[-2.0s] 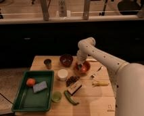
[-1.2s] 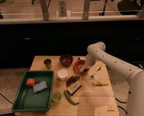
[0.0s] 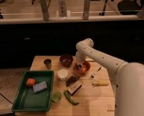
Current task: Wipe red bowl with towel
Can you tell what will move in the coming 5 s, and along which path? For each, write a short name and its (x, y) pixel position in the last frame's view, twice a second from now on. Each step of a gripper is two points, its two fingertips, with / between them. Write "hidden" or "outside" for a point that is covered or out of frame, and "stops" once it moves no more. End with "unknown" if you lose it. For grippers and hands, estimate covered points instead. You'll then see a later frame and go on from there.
blue-gray towel: (79, 63) (82, 66) (84, 65) (81, 63) (79, 63) (81, 65) (83, 65) (81, 63) stops
robot's right gripper: (78, 65)/(78, 64) (82, 69)/(82, 68) (87, 67)/(87, 65) (83, 64)/(82, 63) (78, 67)/(77, 66) (82, 71)/(81, 69) (87, 68)/(86, 67) (85, 65)/(84, 64) stops

